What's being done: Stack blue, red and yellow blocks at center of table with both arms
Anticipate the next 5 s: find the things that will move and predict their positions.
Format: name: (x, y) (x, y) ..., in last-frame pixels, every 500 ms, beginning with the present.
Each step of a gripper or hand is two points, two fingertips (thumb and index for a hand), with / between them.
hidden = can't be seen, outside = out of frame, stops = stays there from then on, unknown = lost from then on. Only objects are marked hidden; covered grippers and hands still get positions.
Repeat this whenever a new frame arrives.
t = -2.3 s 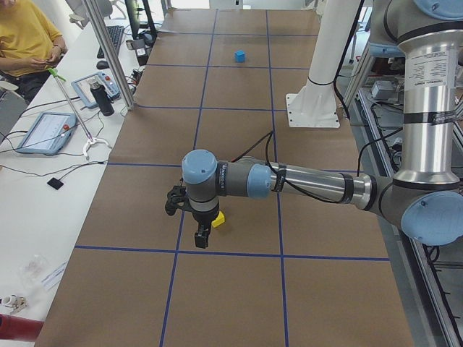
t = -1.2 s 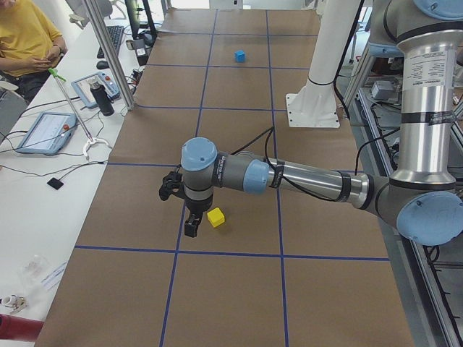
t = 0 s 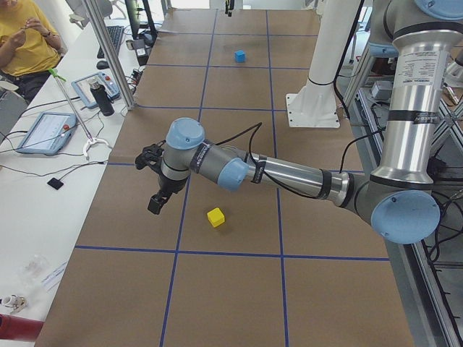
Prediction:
blue block: (239, 56) (239, 56) (239, 56) (239, 56) (239, 56) (231, 62) (223, 76) (218, 91) (218, 97) (218, 104) (218, 106)
robot's right gripper: (231, 22)/(228, 19) (236, 48)/(232, 42) (244, 58)/(239, 52) (245, 62)/(240, 56) (243, 62)/(240, 58) (235, 67)/(232, 63) (226, 81)/(226, 77) (220, 100)/(221, 94) (221, 110)/(222, 104) (221, 113)/(221, 103) (210, 98)/(212, 89)

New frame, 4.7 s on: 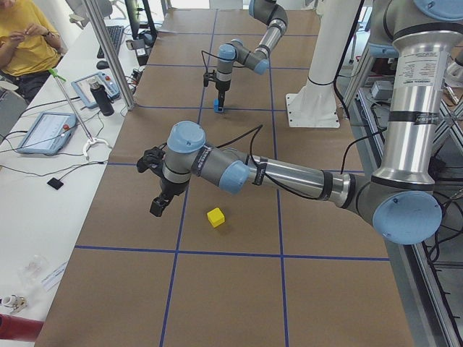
red block: hidden hidden hidden hidden (235, 168) (235, 168) (235, 167) (234, 161) (230, 147) (225, 125) (220, 101)
robot's left gripper: (158, 214)/(175, 195) (158, 203)/(175, 185) (180, 180)/(195, 164) (199, 169)/(212, 155) (217, 167)/(229, 155) (225, 170)/(236, 158) (232, 172)/(242, 159) (233, 169)/(240, 162) (228, 150)/(233, 143) (221, 117)/(225, 111) (219, 99)/(221, 93)
robot's right gripper: (220, 112)/(220, 102) (204, 87)/(206, 78) (195, 50)/(196, 43) (203, 25)/(199, 18) (213, 14)/(209, 7) (215, 13)/(210, 7) (215, 13)/(211, 7) (215, 13)/(211, 7) (217, 14)/(213, 8) (225, 13)/(222, 7) (226, 11)/(224, 4)

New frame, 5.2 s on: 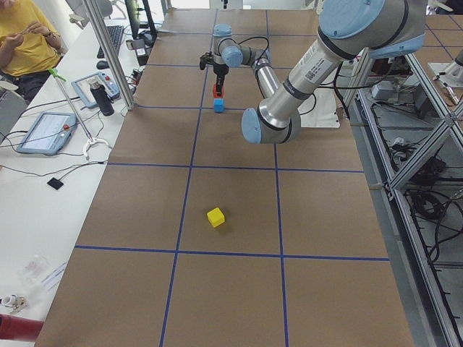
hand on the right: (31, 23)/(25, 30) (31, 23)/(24, 29) (30, 23)/(23, 28) (30, 25)/(23, 30) (31, 25)/(25, 30) (31, 25)/(24, 30) (31, 26)/(24, 31) (32, 27)/(26, 32) (32, 26)/(27, 31) (32, 23)/(26, 25) (32, 19)/(25, 20)
robot's left gripper: (219, 97)/(221, 91) (217, 100)/(218, 94) (218, 102)/(219, 96) (219, 102)/(220, 96) (219, 103)/(220, 97) (218, 103)/(219, 97) (216, 106)/(217, 100) (216, 104)/(218, 94) (217, 98)/(221, 88) (204, 126)/(214, 115) (200, 176)/(215, 164)

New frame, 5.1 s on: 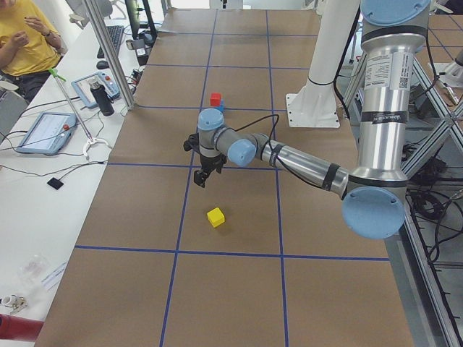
yellow block: (216, 217) (216, 217) (216, 217) (216, 217) (216, 218) (214, 201) (210, 173) (207, 146) (210, 120) (214, 95) (215, 88)
hand on the left: (22, 32)/(28, 35) (22, 32)/(28, 35) (22, 32)/(28, 35) (23, 32)/(30, 36) (26, 34)/(33, 37) (28, 34)/(36, 38) (29, 33)/(37, 39) (30, 33)/(38, 39) (28, 32)/(36, 36) stops
hand on the right: (32, 19)/(25, 19) (32, 19)/(24, 19) (32, 19)/(24, 19) (32, 21)/(25, 22) (34, 26)/(27, 29) (34, 27)/(28, 30) (34, 24)/(27, 29) (35, 22)/(27, 27) (37, 21)/(29, 23) (39, 20)/(32, 19) (34, 24)/(27, 15)
robot's left gripper: (202, 183)/(217, 171) (205, 216)/(222, 203) (206, 221)/(222, 208) (206, 223)/(222, 210) (208, 224)/(223, 211) (212, 221)/(224, 212) (213, 192)/(221, 184) (201, 143)/(206, 134) (213, 110)/(215, 102) (216, 94)/(217, 87) (214, 93)/(216, 87)

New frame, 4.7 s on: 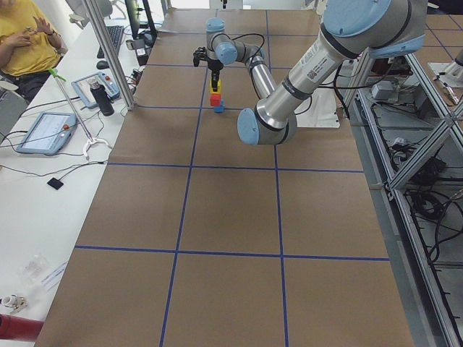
hand on the left: (25, 30)/(33, 32) (29, 36)/(35, 36) (29, 37)/(36, 36) (28, 34)/(35, 34) (26, 31)/(34, 31) (24, 29)/(31, 30) (22, 28)/(27, 30) (25, 34)/(31, 36) (28, 35)/(35, 36) (30, 23)/(38, 24) (30, 17)/(38, 17)
hand on the right: (39, 20)/(33, 17) (31, 26)/(25, 14) (30, 26)/(27, 13) (33, 27)/(29, 14) (35, 27)/(31, 16) (34, 27)/(28, 19) (31, 26)/(25, 29) (31, 30)/(24, 34) (31, 31)/(25, 33) (34, 22)/(30, 20) (35, 17)/(31, 13)
robot's left gripper: (215, 92)/(216, 85) (215, 94)/(216, 88) (216, 96)/(218, 86) (216, 92)/(219, 82) (213, 97)/(219, 86) (199, 129)/(210, 117) (198, 190)/(210, 174) (214, 232)/(223, 211) (222, 250)/(230, 226) (226, 255)/(233, 230) (223, 255)/(231, 230)

